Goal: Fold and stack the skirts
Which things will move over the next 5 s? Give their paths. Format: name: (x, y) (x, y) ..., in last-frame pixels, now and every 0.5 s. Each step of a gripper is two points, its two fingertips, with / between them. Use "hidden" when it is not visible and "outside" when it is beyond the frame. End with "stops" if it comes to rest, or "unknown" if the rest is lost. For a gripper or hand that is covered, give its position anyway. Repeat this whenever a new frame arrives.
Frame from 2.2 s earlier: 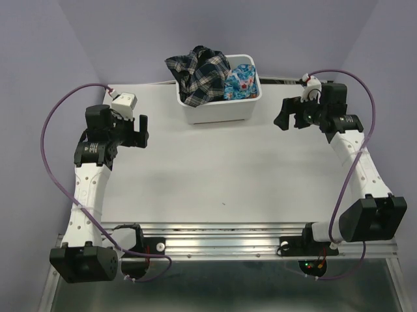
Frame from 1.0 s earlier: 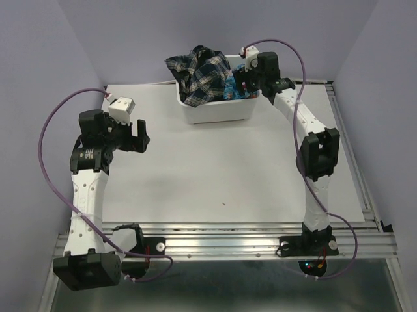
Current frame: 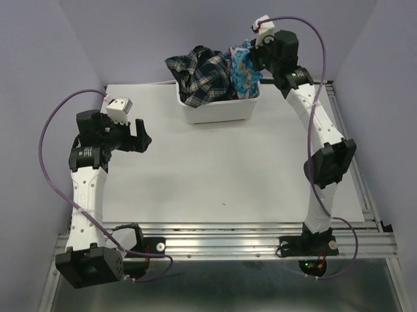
blue floral skirt: (243, 70) (256, 90) (243, 144) (224, 169) (221, 166) (221, 164) stops
robot's left gripper: (130, 135)/(151, 139) (130, 119)/(151, 127) (135, 127)/(155, 143) (142, 150)/(155, 172) (189, 172)/(187, 192) (211, 186)/(207, 200) (216, 190)/(214, 196) (211, 191)/(208, 203) (211, 196)/(211, 198) (205, 134)/(205, 134) (210, 113)/(210, 113)
robot's right gripper: (249, 54)/(249, 54) (270, 38)/(270, 38) (240, 125)/(240, 125) (196, 157)/(204, 150) (241, 147)/(251, 143) (257, 181)/(265, 177) (256, 187)/(262, 184) (258, 180)/(258, 180) (257, 179)/(257, 179) (264, 173)/(266, 172) (258, 167)/(271, 153)

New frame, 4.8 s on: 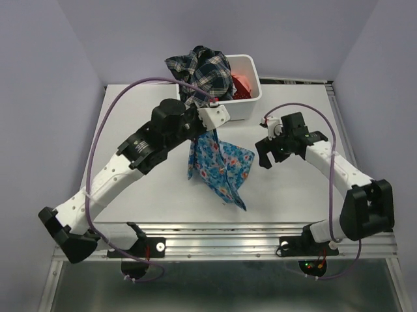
blue floral skirt: (220, 165) (216, 160) (214, 159) (205, 149) (173, 146) (162, 166) (197, 179) (216, 181) (222, 181) (222, 183) (216, 198)
robot's left gripper: (206, 114)/(206, 114) (208, 108)/(208, 108) (205, 107)/(205, 107) (188, 103)/(188, 103) (120, 98)/(120, 98) (108, 92)/(108, 92) (209, 128)/(209, 128) (238, 112)/(244, 124) (200, 137)/(208, 149) (184, 153)/(191, 163) (186, 177)/(189, 183)
robot's right gripper: (260, 164)/(274, 154) (258, 189)/(266, 173) (248, 199)/(252, 186) (245, 179)/(245, 179) (215, 147)/(215, 147) (217, 164)/(217, 164) (255, 191)/(255, 191) (266, 204)/(271, 184) (247, 186)/(250, 174) (243, 192)/(245, 184) (242, 217)/(242, 210)

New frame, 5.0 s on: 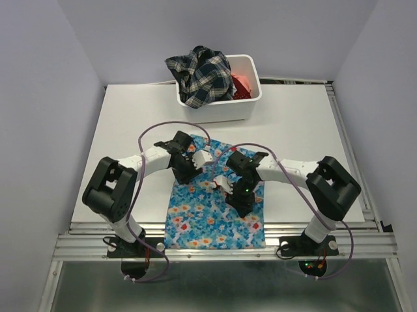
blue floral skirt: (216, 198) (219, 203) (219, 203) (219, 203) (219, 202) (219, 201) (217, 187) (218, 152) (221, 166) (221, 170) (220, 172)
robot's left gripper: (186, 176)/(188, 183) (181, 192)/(183, 201) (180, 133)/(184, 143) (179, 137)/(182, 145) (181, 146)/(183, 153) (182, 151)/(182, 151) (178, 129)/(178, 129) (176, 105)/(176, 105) (179, 156)/(179, 156) (180, 183)/(180, 183) (177, 168)/(177, 168)
robot's right gripper: (241, 217)/(241, 209) (253, 170)/(257, 162) (257, 154)/(261, 148) (255, 158)/(257, 154) (256, 157)/(257, 155) (256, 156)/(256, 156) (260, 139)/(260, 139) (262, 114)/(262, 114) (267, 144)/(267, 144) (263, 170)/(263, 170) (265, 152)/(265, 152)

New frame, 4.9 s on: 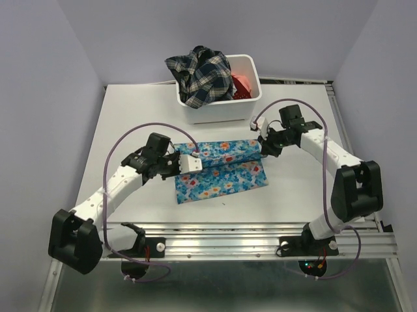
blue floral skirt: (220, 170) (221, 179) (222, 180) (220, 178) (222, 167) (222, 164) (221, 164) (220, 164) (220, 165) (219, 166) (219, 171)
robot's left gripper: (178, 169)/(178, 169) (174, 185)/(174, 192) (177, 178)/(178, 190) (188, 162)/(193, 172) (198, 166)/(205, 177) (220, 166)/(226, 173) (226, 164)/(233, 172) (226, 166)/(231, 172) (228, 171)/(228, 171) (228, 173)/(228, 173) (232, 180)/(232, 180)
robot's right gripper: (264, 153)/(264, 153) (264, 176)/(265, 173) (257, 170)/(261, 160) (252, 180)/(255, 175) (247, 147)/(252, 142) (258, 155)/(261, 155) (254, 164)/(254, 165) stops

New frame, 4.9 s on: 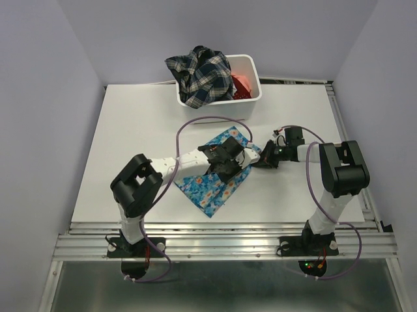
robot's left gripper: (231, 180)/(231, 180) (234, 183)/(234, 183) (239, 178)/(239, 178) (240, 176)/(240, 176) (238, 176)/(238, 176) (241, 175)/(241, 175) (242, 183)/(242, 183) (242, 182)/(242, 182) (241, 182)/(242, 183) (238, 181)/(239, 183) (219, 164)/(224, 169)
robot's right gripper: (253, 165)/(253, 165) (260, 166)/(262, 167) (256, 172)/(257, 173) (247, 175)/(247, 175) (244, 178)/(244, 178) (244, 178)/(244, 178) (244, 178)/(244, 178) (257, 166)/(258, 166) (259, 135)/(269, 137) (258, 146)/(262, 146) (262, 157)/(262, 157)

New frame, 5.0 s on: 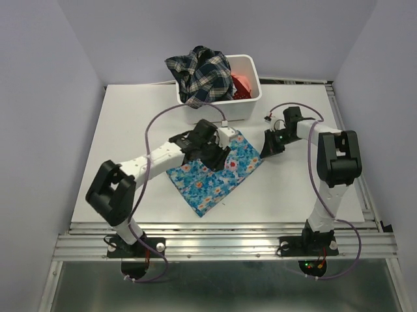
blue floral skirt: (214, 171) (218, 176) (224, 179) (235, 178) (240, 177) (240, 180) (246, 177) (244, 179) (240, 182) (234, 176) (222, 166)
robot's left gripper: (219, 163)/(224, 169) (197, 158)/(201, 163) (200, 168)/(203, 171) (213, 163)/(213, 168) (225, 158)/(223, 164) (227, 157)/(224, 164) (198, 126)/(204, 135) (194, 150)/(201, 156) (214, 167)/(216, 176) (210, 177)/(211, 179) (200, 151)/(201, 158)
robot's right gripper: (262, 157)/(262, 157) (267, 160)/(267, 160) (265, 181)/(274, 179) (268, 130)/(276, 127) (245, 151)/(250, 147) (243, 162)/(243, 162) (259, 163)/(259, 163) (256, 171)/(256, 172) (256, 156)/(270, 162) (254, 152)/(261, 153) (237, 153)/(241, 153)

